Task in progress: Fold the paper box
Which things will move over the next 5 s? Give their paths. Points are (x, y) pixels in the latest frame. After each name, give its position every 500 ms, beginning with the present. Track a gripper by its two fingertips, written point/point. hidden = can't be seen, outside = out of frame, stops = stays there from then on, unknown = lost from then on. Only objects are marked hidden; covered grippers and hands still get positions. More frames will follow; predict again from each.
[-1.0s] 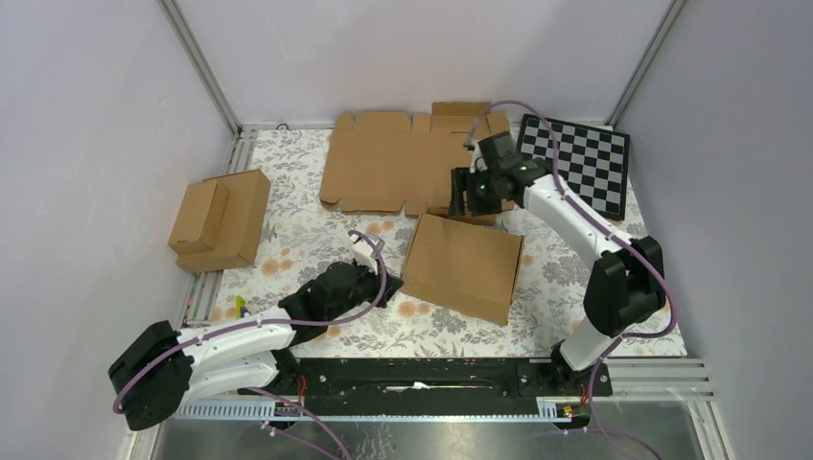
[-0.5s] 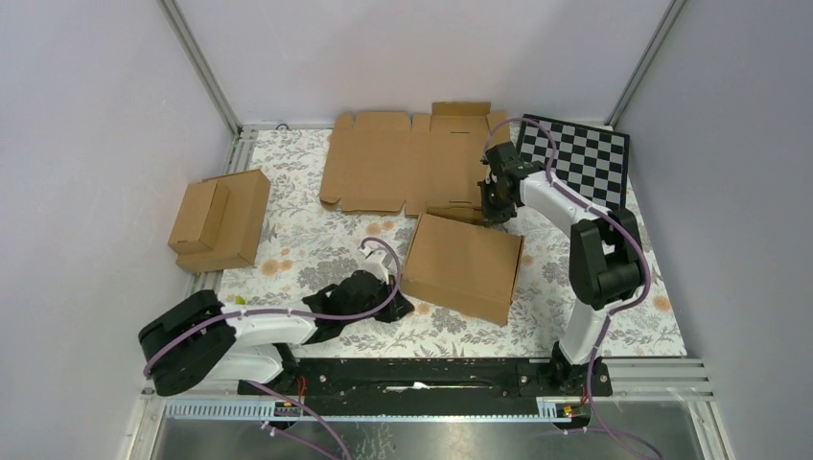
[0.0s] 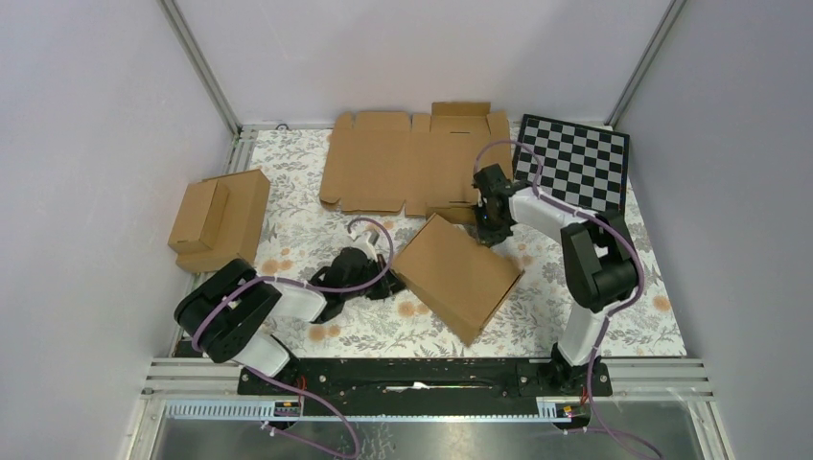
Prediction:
folded brown cardboard box: (457, 277) (438, 283) (437, 283) stops
robot's left gripper: (405, 284)/(405, 284) (399, 265)/(399, 265) (379, 243)/(379, 243) (401, 237)/(402, 237) (371, 239)/(371, 239) (375, 317)/(375, 317) (372, 322)/(372, 322) (392, 327)/(392, 327) (378, 321)/(378, 320) (393, 327)/(393, 327) (366, 318)/(366, 318)
robot's right gripper: (485, 247)/(485, 247) (482, 285)/(482, 285) (505, 253)/(505, 253) (476, 242)/(476, 242) (496, 254)/(496, 254) (489, 305)/(489, 305) (499, 331)/(499, 331) (478, 339)/(478, 339) (483, 333)/(483, 333) (477, 335)/(477, 335) (504, 323)/(504, 323)

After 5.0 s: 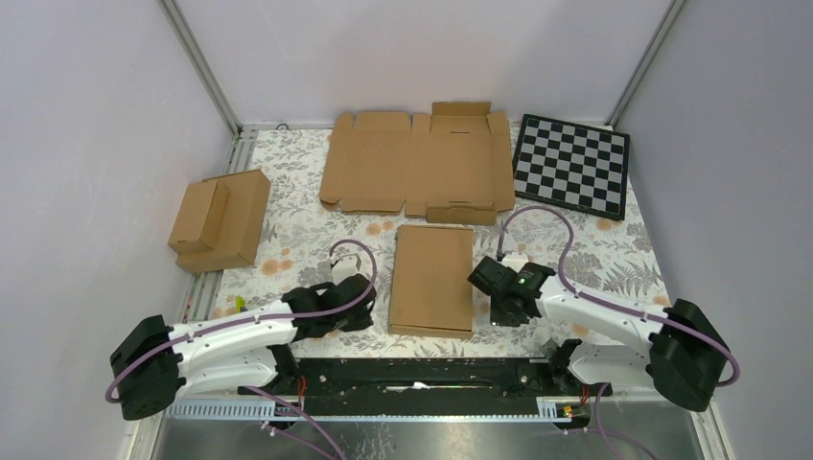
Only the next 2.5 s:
robot's left gripper: (369, 318)/(369, 318) (393, 326)/(393, 326) (345, 282)/(377, 276) (300, 241)/(334, 230) (285, 245)/(317, 242) (280, 223)/(314, 219)
robot's right gripper: (502, 322)/(502, 322) (475, 327)/(475, 327) (480, 276)/(514, 281) (534, 220)/(567, 236) (536, 235)/(571, 241) (541, 222)/(575, 229)

